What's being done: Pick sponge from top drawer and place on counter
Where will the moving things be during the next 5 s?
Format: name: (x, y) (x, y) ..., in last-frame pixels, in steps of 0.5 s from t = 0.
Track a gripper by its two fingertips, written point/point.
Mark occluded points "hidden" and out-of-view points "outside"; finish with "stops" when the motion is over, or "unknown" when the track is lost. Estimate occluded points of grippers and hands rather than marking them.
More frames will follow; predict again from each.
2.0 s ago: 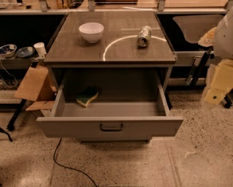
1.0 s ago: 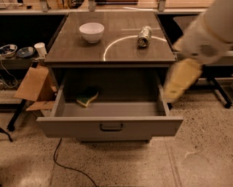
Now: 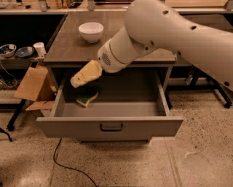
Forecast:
robot gripper: (73, 85)/(75, 81) (73, 79)/(76, 76) (70, 79)/(73, 75) (71, 79)/(74, 75) (82, 84)/(85, 80) (80, 92)/(83, 87) (78, 99)/(81, 95) (71, 100)/(75, 95) (71, 100)/(74, 95) (76, 100)/(80, 96) (80, 102)/(83, 98)

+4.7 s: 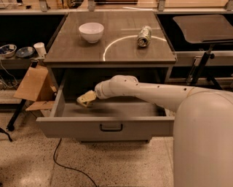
green and yellow sponge: (87, 97) (87, 97) (87, 97) (87, 97) (87, 97) (87, 97) (86, 97) (87, 97) (94, 89) (99, 82) (102, 83)
robot gripper: (78, 101)/(81, 96) (80, 103)/(83, 98) (79, 105)/(82, 100) (77, 106)/(80, 101) (75, 106)/(79, 101) (73, 106)/(77, 101) (74, 104)/(77, 100) (77, 101)/(79, 100) (84, 92)/(86, 91) (89, 84)/(91, 84) (92, 84)/(94, 84)

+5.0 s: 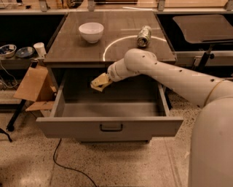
green and yellow sponge: (102, 83) (103, 84) (107, 88) (113, 95) (119, 101) (113, 89) (108, 76) (103, 65) (99, 58) (94, 51) (89, 47)
robot gripper: (92, 84)/(94, 84) (93, 85)/(95, 85) (98, 89)/(100, 89) (104, 96)/(105, 95) (110, 102)/(111, 101) (103, 89)/(105, 88) (97, 77)/(99, 76) (91, 66)/(93, 65) (87, 57)/(89, 57) (83, 49)/(85, 49) (77, 45)/(80, 45)

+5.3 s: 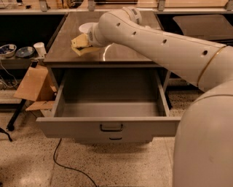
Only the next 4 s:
green and yellow sponge: (85, 47) (82, 44) (76, 36) (68, 30) (60, 28) (60, 32) (61, 33) (62, 35) (62, 37)
robot gripper: (73, 44)/(75, 44) (70, 41)/(73, 41) (64, 33)/(66, 34) (56, 27)/(59, 28) (48, 25)/(51, 26) (48, 30)/(51, 31) (51, 33)/(54, 34) (52, 36)/(55, 36) (53, 37)/(56, 37)

